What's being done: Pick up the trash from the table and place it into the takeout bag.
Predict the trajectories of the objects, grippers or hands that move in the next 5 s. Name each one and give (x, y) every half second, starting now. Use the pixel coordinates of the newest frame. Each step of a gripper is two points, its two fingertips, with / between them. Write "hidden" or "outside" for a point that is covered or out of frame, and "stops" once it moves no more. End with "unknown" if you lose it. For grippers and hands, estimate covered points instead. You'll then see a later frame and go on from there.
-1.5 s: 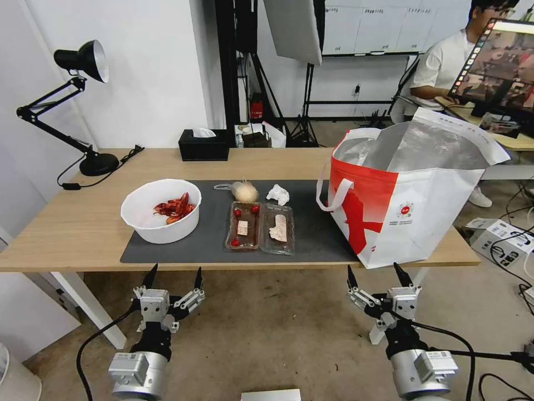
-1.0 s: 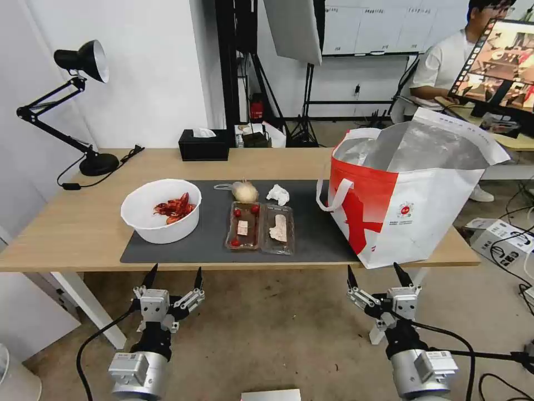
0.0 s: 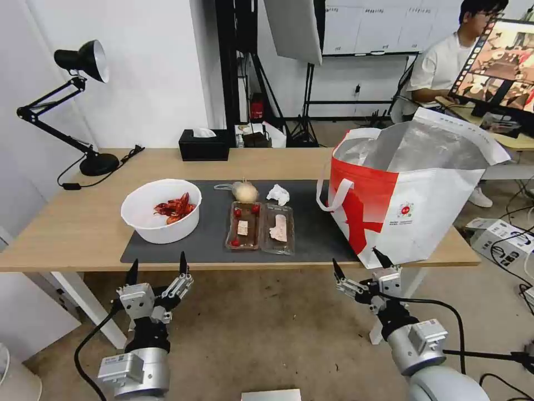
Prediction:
robot's left gripper: (136, 263)/(183, 253) (141, 264)/(189, 256) (143, 265)/(191, 260) (137, 270)/(186, 265) (136, 277)/(184, 272) stops
robot's right gripper: (376, 252)/(335, 261) (370, 257)/(329, 264) (328, 259)/(306, 243) (294, 259)/(281, 232) (277, 259)/(264, 232) (267, 262)/(254, 234) (268, 258)/(256, 230) (272, 256)/(260, 228) (273, 253)/(261, 225) (275, 249)/(264, 221) (281, 238)/(264, 215)

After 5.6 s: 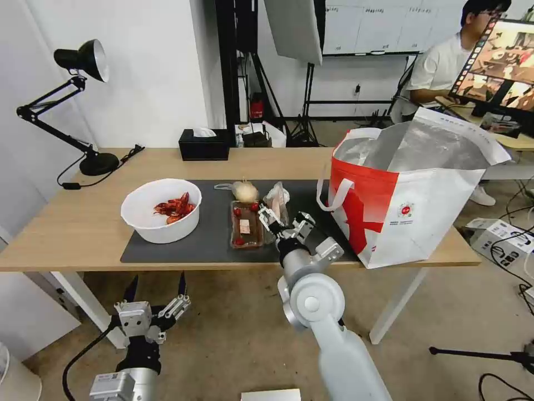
clear plastic clamshell box: (259, 219) (252, 221) (246, 223) stops
robot's left gripper: (136, 279)/(184, 274) (136, 278)/(184, 274) (138, 279)/(185, 274) (137, 275)/(183, 271) (136, 273)/(183, 269) (137, 273)/(184, 269) (139, 273)/(185, 269) (138, 266)/(185, 263) (185, 245)/(214, 236) (204, 236)/(220, 219) (211, 240)/(230, 224)
robot's right gripper: (281, 223)/(260, 202) (268, 211)/(247, 190) (243, 227)/(221, 206) (256, 191)/(229, 184) (241, 174)/(230, 179) (233, 198)/(233, 198) (235, 203)/(235, 203) (235, 188)/(234, 188) (251, 187)/(250, 187) (243, 185)/(243, 185) (243, 186)/(243, 186)

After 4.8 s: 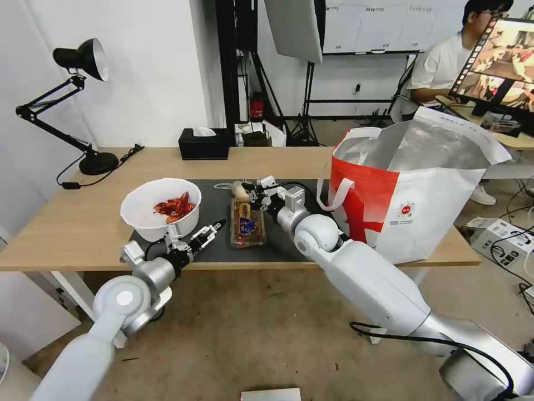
clear plastic clamshell box: (248, 223) (248, 223) (248, 223) (248, 223) (248, 223) (249, 223) (251, 223) (252, 223) (252, 220) (248, 211) (239, 191)
robot's left gripper: (208, 237)/(225, 221) (215, 241)/(234, 224) (226, 239)/(244, 222) (229, 241)/(248, 224) (231, 242)/(250, 225) (234, 243)/(252, 225) (241, 241)/(254, 229) (247, 236)/(251, 233) (249, 236)/(249, 236) (246, 230)/(246, 230) (237, 211)/(237, 211)
robot's right gripper: (244, 185)/(244, 185) (242, 189)/(242, 189) (240, 193)/(240, 193) (241, 196)/(241, 196) (244, 202)/(244, 202) (246, 204)/(246, 205) (246, 204)/(245, 204) (246, 203)/(246, 203) (246, 202)/(246, 202) (268, 174)/(259, 176) (313, 195)/(287, 202)

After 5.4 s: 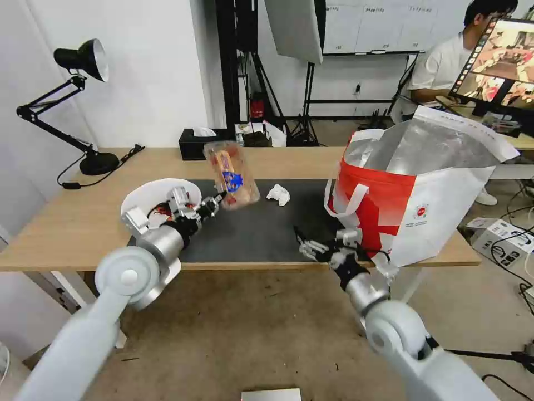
clear plastic clamshell box: (232, 175) (264, 93) (341, 75) (392, 95) (396, 119) hidden hidden hidden hidden hidden hidden
robot's left gripper: (225, 188)/(225, 188) (254, 122)/(254, 122) (336, 105)/(336, 105) (374, 120)/(374, 120) (371, 146)/(372, 146) (368, 146)/(380, 152) (343, 118)/(381, 131) (315, 124)/(356, 135) (264, 132)/(303, 140) (206, 187)/(244, 198) (182, 203)/(220, 208)
robot's right gripper: (328, 226)/(296, 231) (348, 246)/(314, 247) (380, 265)/(341, 263) (387, 280)/(344, 284) (379, 288)/(337, 293) (377, 288)/(335, 292) (388, 282)/(344, 286) (388, 273)/(345, 278) (382, 265)/(338, 272) (360, 245)/(320, 255) (339, 227)/(303, 237)

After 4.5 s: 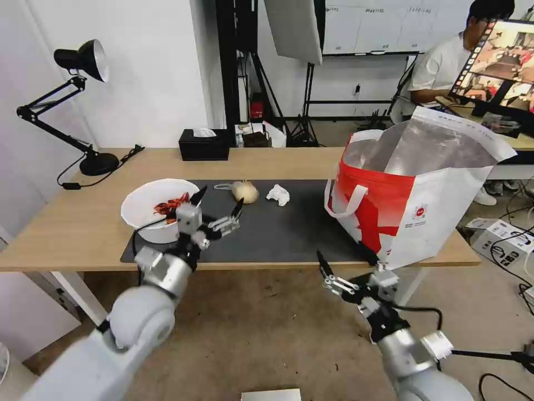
robot's left gripper: (206, 187)/(244, 198) (182, 203)/(220, 208) (176, 208)/(213, 212) (174, 215)/(211, 218) (170, 215)/(207, 217) (168, 216)/(205, 218) (170, 218)/(207, 220) (172, 218)/(209, 220) (174, 219)/(211, 221) (176, 219)/(212, 222) (179, 221)/(215, 223)
robot's right gripper: (360, 245)/(320, 255) (339, 227)/(303, 237) (310, 203)/(277, 211) (286, 194)/(254, 197) (290, 186)/(258, 187) (289, 184)/(259, 185) (290, 184)/(261, 185) (291, 188)/(263, 190) (291, 194)/(267, 196) (285, 194)/(276, 195) (285, 192)/(285, 192)

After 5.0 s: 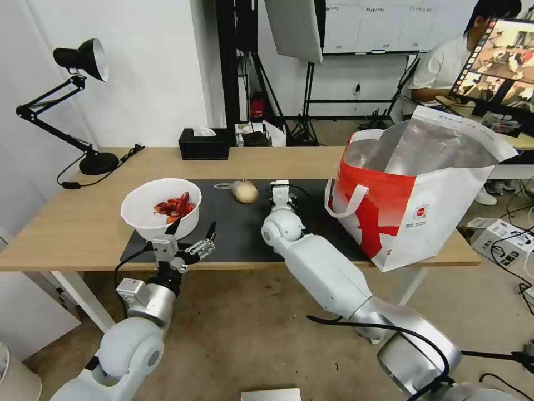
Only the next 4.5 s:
crumpled white tissue: hidden (287, 179) (288, 157) (331, 124) (396, 121) (411, 126) hidden hidden hidden hidden
robot's right gripper: (285, 192)/(285, 192) (292, 183)/(292, 183) (283, 164)/(283, 164) (341, 119)/(341, 119) (417, 126)/(416, 126) (414, 141)/(405, 140) (435, 134)/(399, 134) (425, 116)/(377, 114) (352, 135)/(312, 148) (340, 212)/(303, 229)

